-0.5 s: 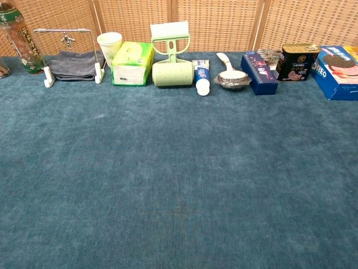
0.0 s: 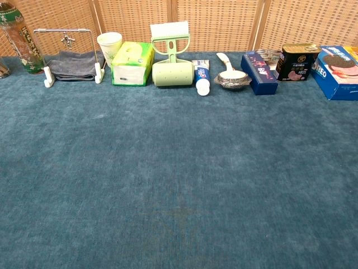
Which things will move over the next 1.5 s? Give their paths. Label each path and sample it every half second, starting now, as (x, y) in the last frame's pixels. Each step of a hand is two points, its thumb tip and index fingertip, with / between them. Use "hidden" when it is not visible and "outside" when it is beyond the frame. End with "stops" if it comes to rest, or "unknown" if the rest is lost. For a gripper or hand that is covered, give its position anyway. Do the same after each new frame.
left robot hand: outside (26, 49)/(83, 45) (107, 85)/(172, 89) (142, 107)/(220, 115)

